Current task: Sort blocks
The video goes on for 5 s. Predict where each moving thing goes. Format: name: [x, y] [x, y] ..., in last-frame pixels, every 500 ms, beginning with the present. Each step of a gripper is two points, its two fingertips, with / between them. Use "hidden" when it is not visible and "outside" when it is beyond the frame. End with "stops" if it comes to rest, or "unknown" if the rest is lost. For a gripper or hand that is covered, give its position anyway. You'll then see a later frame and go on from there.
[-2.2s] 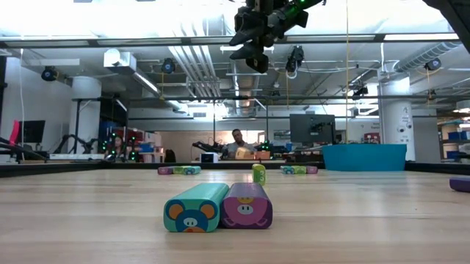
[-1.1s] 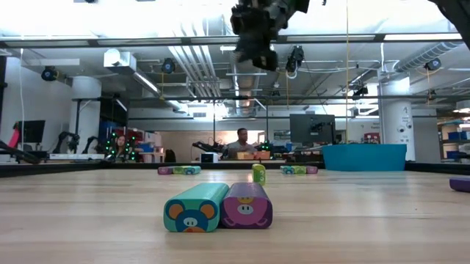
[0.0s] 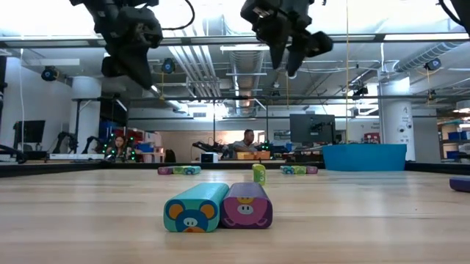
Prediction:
yellow-green block: [258, 174] [258, 174] [258, 174] [258, 174] [258, 174] [258, 174] [271, 161] [311, 89] [371, 11] hidden hidden
left gripper: [147, 89]/[151, 87] [149, 95]/[153, 93] [151, 97]/[154, 95] [151, 98]/[155, 95] [151, 98]/[155, 95] [151, 98]/[155, 95] [151, 98]/[155, 95] [152, 97]/[156, 95] stops
right gripper: [275, 69]/[291, 76] [278, 100]/[302, 104] [257, 130]/[282, 134] [246, 153]/[273, 156] [243, 173]/[270, 174] [246, 177]/[267, 177] [256, 164]/[269, 161] [294, 90]/[304, 87] [350, 6]/[364, 8] outside outside

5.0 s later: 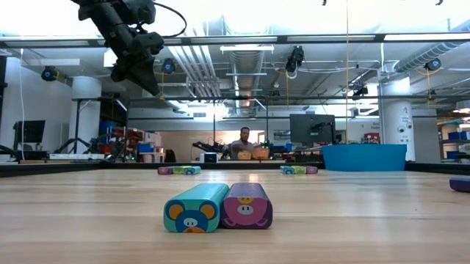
right gripper: outside outside outside [302, 109]/[305, 109] [305, 134]/[308, 134] [310, 152]/[314, 152] [316, 154]/[320, 154] [322, 158]/[325, 158] [305, 165]/[322, 165] [302, 173]/[323, 172] [305, 174]/[321, 173]

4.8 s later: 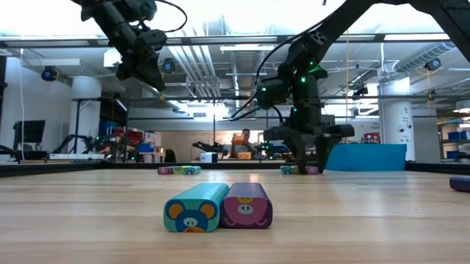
purple block: [311, 170] [314, 170] [309, 143] [324, 126] [344, 130] [361, 139] hidden hidden hidden hidden hidden
left gripper: [161, 92]/[164, 90] [161, 92]/[164, 90] [162, 91]/[166, 89] [162, 91]/[166, 89] [162, 91]/[166, 89] [162, 91]/[166, 89] [162, 91]/[166, 89] [162, 91]/[166, 89] [163, 91]/[167, 89] [170, 83]/[174, 80] [177, 80]/[181, 78]
right gripper: [303, 174]/[321, 173] [308, 175]/[322, 174] [303, 142]/[317, 141] [323, 126]/[334, 126] [343, 131]/[354, 130] [357, 137]/[368, 136] [359, 137]/[367, 136] [350, 125]/[354, 124] [330, 103]/[334, 103] [316, 93]/[320, 94] [311, 89]/[315, 91]

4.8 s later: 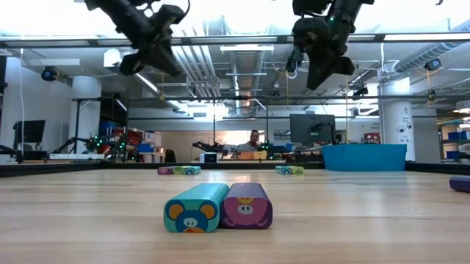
purple block: [167, 170] [167, 170] [167, 170] [167, 170] [167, 170] [167, 170] [167, 170] [167, 170] [167, 165] [183, 137] [203, 108]
left gripper: [175, 76]/[179, 74] [180, 85]/[185, 83] [186, 94]/[190, 92] [191, 103]/[195, 101] [177, 124]/[188, 123] [163, 146]/[180, 145] [156, 166]/[176, 164] [155, 174]/[174, 174] [159, 168]/[171, 168] [171, 142]/[180, 140] [188, 115]/[194, 111]
right gripper: [308, 89]/[313, 90] [314, 90]/[318, 91] [320, 91]/[324, 92] [326, 92]/[330, 93] [325, 92]/[329, 93] [324, 91]/[328, 92] [323, 91]/[327, 92] [322, 90]/[325, 92] [322, 90]/[325, 92] [321, 89]/[324, 91] [314, 84]/[318, 87]

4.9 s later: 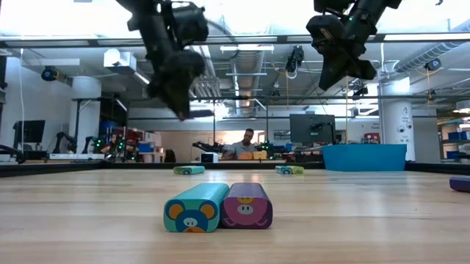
purple block: [196, 114] [232, 81] [256, 67] [270, 70] [276, 66] [298, 88] [326, 115] [355, 125] [367, 137] hidden hidden
left gripper: [181, 120]/[187, 117] [217, 91]/[222, 88] [241, 80]/[246, 76] [255, 83]/[260, 80] [260, 81]/[265, 78] [249, 86]/[256, 84] [234, 93]/[244, 92] [228, 97]/[239, 95] [228, 98]/[238, 96] [223, 99]/[233, 97] [217, 101]/[227, 99]
right gripper: [320, 89]/[324, 90] [289, 65]/[296, 75] [269, 51]/[281, 72] [266, 53]/[279, 75] [269, 60]/[277, 71] [294, 82]/[301, 88] [324, 108]/[330, 110] [351, 119]/[358, 120] [362, 132]/[368, 130] [357, 124]/[362, 122] [349, 111]/[354, 110]

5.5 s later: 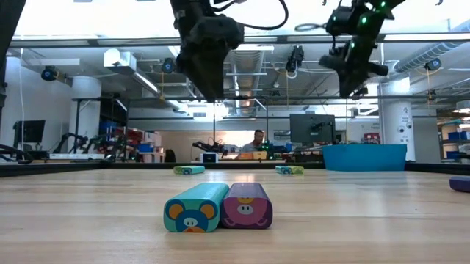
teal block: [193, 170] [193, 170] [193, 170] [193, 170] [193, 170] [194, 170] [196, 170] [198, 170] [198, 170] [200, 167] [205, 161]
left gripper: [211, 103]/[220, 100] [228, 105]/[239, 102] [245, 107]/[257, 104] [229, 127]/[236, 124] [196, 144]/[199, 144] [189, 159]/[193, 159] [193, 164]/[196, 164] [190, 165]/[202, 165] [194, 166]/[210, 166] [194, 169]/[208, 173] [200, 163]/[210, 169]
right gripper: [342, 98]/[345, 98] [338, 92]/[341, 93] [334, 86]/[338, 88] [331, 83]/[336, 84] [331, 83]/[336, 84] [331, 83]/[336, 85] [331, 84]/[336, 85] [331, 86]/[335, 88] stops

